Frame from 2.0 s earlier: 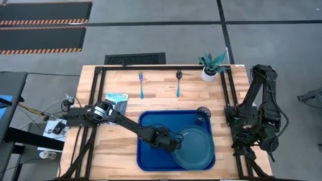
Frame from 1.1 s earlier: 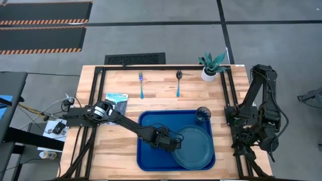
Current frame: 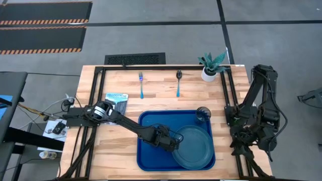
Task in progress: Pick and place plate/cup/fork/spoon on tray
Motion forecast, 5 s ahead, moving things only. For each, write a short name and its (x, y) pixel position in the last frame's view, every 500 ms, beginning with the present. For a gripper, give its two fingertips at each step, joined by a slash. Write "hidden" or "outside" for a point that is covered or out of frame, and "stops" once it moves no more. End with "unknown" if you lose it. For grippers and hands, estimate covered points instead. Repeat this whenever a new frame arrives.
robot's left gripper: (167, 141)/(173, 142) (160, 133)/(166, 135) (150, 93)/(157, 95) (149, 64)/(156, 66) (160, 72)/(166, 73) (174, 80)/(179, 82) (175, 79)/(180, 82) (178, 83)/(183, 86) (151, 45)/(154, 47) (116, 47)/(124, 50) (116, 49)/(125, 53)
robot's right gripper: (232, 155)/(231, 147) (225, 151)/(226, 144) (215, 142)/(217, 137) (206, 137)/(210, 132) (201, 131)/(206, 126) (198, 125)/(203, 122) (198, 125)/(203, 121) (197, 124)/(202, 119) (186, 92)/(192, 91) (178, 85)/(185, 84) (176, 87)/(183, 85)

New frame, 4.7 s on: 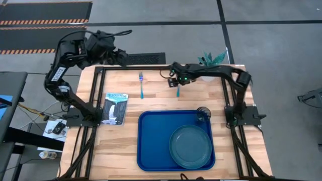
spoon with teal handle: (179, 82) (179, 82) (179, 83) (176, 87) (169, 97) (164, 105) stops
robot's left gripper: (115, 48)/(124, 52) (115, 48)/(124, 52) (112, 42)/(121, 48) (129, 56)/(135, 60) (144, 87)/(149, 86) (152, 91)/(156, 92) (155, 91)/(158, 91) (154, 94)/(157, 94) stops
robot's right gripper: (175, 83)/(181, 82) (176, 88)/(182, 87) (179, 88)/(179, 88) (177, 88)/(177, 88) (168, 99)/(169, 98) (164, 104)/(164, 103) (162, 105)/(163, 105) stops

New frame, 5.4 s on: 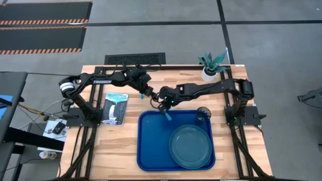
spoon with teal handle: (163, 108) (161, 120) (162, 130) (159, 140) (160, 145) (160, 146) (160, 146) (160, 145) (160, 143) stops
robot's left gripper: (154, 94)/(154, 94) (155, 101)/(155, 101) (161, 113)/(161, 113) (160, 126)/(160, 126) (161, 129)/(161, 129) (161, 130)/(161, 130) (161, 129)/(161, 129) (161, 128)/(161, 128) (161, 126)/(161, 129) (159, 124)/(160, 127) (155, 105)/(157, 107)
robot's right gripper: (162, 105)/(166, 102) (184, 96)/(189, 91) (199, 84)/(203, 80) (203, 88)/(207, 84) (204, 93)/(208, 87) (204, 96)/(207, 90) stops

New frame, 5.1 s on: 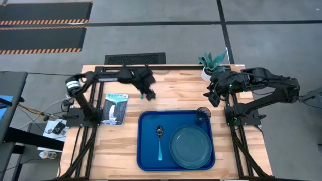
iridescent fork: (141, 84) (141, 84) (141, 84) (142, 85) (147, 84) (147, 85) (147, 85) (147, 86) (147, 86) (147, 87) (148, 92)
robot's left gripper: (153, 96)/(156, 99) (138, 70)/(142, 73) (138, 68)/(141, 71) (139, 71)/(142, 74) (138, 73)/(141, 76) (139, 74)/(141, 76) (141, 74)/(142, 76) (142, 74)/(142, 74) (141, 76)/(142, 76) (142, 74)/(142, 74) (144, 78)/(144, 78)
robot's right gripper: (204, 95)/(207, 89) (202, 92)/(206, 86) (202, 87)/(206, 82) stops

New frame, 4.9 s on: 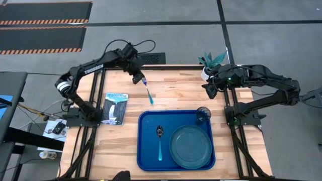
iridescent fork: (147, 90) (148, 98) (148, 132) (148, 139) (148, 144) stops
robot's left gripper: (144, 76)/(144, 76) (145, 82)/(145, 82) (149, 113)/(149, 113) (148, 125)/(148, 125) (148, 128)/(148, 128) (151, 127)/(151, 127) (151, 125)/(151, 125) (151, 123)/(151, 125) (156, 112)/(156, 113) (151, 64)/(152, 66) (125, 66)/(125, 68)
robot's right gripper: (202, 86)/(207, 81) (202, 86)/(207, 81) (202, 86)/(207, 81) (202, 86)/(207, 81) (202, 86)/(207, 81) (202, 86)/(207, 81) (202, 86)/(207, 81) (202, 86)/(207, 81) (201, 85)/(205, 79) (207, 82)/(208, 74) (231, 79)/(231, 72)

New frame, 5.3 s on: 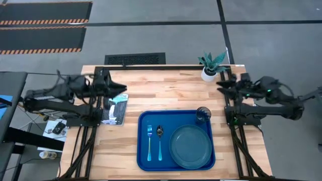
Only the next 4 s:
robot's left gripper: (127, 85)/(127, 87) (122, 93)/(122, 94) (119, 92)/(119, 93) (124, 96)/(125, 97) stops
robot's right gripper: (217, 88)/(216, 82) (209, 90)/(209, 85) (207, 93)/(205, 89) (204, 97)/(203, 92) (203, 97)/(202, 93) (201, 100)/(201, 96) stops

